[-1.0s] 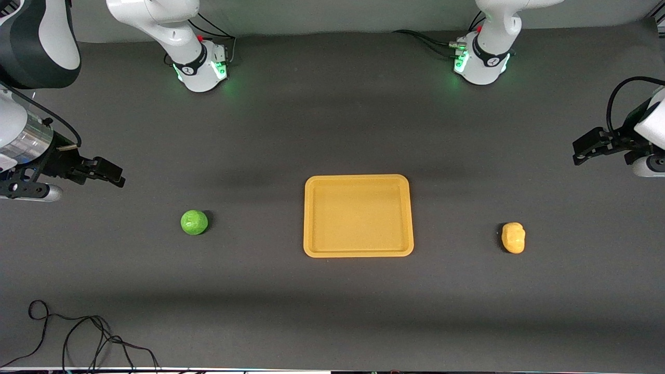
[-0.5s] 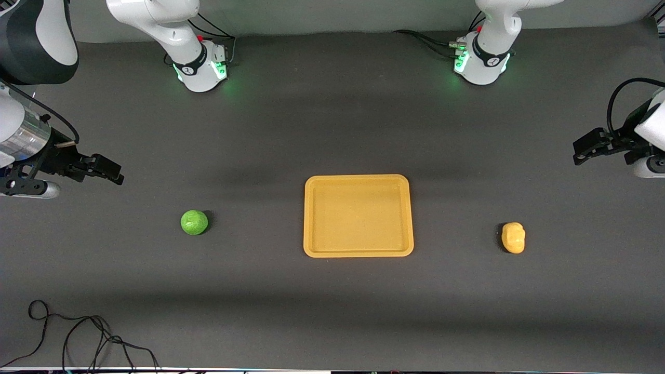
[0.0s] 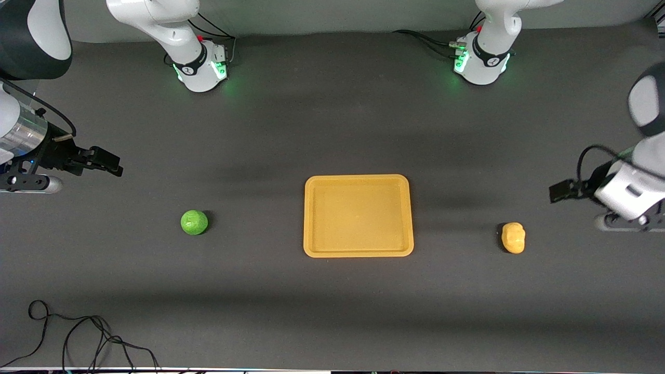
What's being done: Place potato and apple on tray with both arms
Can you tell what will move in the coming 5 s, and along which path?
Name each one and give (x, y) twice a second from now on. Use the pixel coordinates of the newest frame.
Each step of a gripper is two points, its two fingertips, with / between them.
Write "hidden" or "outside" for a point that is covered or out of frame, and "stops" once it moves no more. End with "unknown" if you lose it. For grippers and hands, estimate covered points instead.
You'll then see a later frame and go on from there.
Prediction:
green apple: (194, 222) (194, 222) (194, 222) (194, 222) (193, 222) (185, 222) (175, 220) (187, 219) (196, 216) (256, 207) (319, 208)
yellow potato: (513, 238) (513, 238) (514, 238) (516, 239) (508, 228) (456, 210) hidden hidden hidden (391, 207) (391, 207)
robot's left gripper: (553, 199)/(594, 198) (517, 237)/(549, 237) (505, 239)/(533, 239) (506, 240)/(524, 240) (513, 232)/(533, 233) (438, 213)/(458, 212) (390, 211)/(407, 210) (382, 208)/(399, 207) (380, 210)/(408, 209) (460, 202)/(497, 202) (540, 174)/(586, 176)
robot's right gripper: (84, 172)/(120, 173) (99, 184)/(135, 184) (146, 216)/(176, 215) (175, 226)/(202, 225) (183, 226)/(208, 225) (176, 225)/(198, 224) (164, 224)/(188, 223) (180, 223)/(204, 221) (182, 221)/(206, 221) (254, 205)/(276, 210) (312, 206)/(332, 213)

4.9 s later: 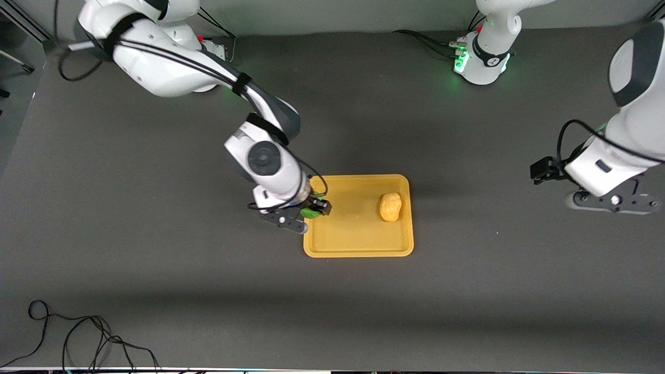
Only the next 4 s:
green apple: (312, 207) (336, 211) (341, 212) stops
robot's left gripper: (537, 181)/(581, 183) (554, 169)/(599, 169) (562, 171)/(606, 171) (561, 173)/(605, 173) (561, 177)/(604, 177) (556, 179)/(599, 179) (557, 179)/(602, 179) (551, 179)/(596, 178) (549, 179)/(594, 178)
robot's right gripper: (301, 205)/(323, 212) (328, 208)/(346, 217) (335, 209)/(354, 218) (305, 207)/(332, 217) (186, 214)/(220, 217) (96, 200)/(134, 200) (76, 189)/(116, 189) (74, 188)/(113, 190) (65, 187)/(103, 190)

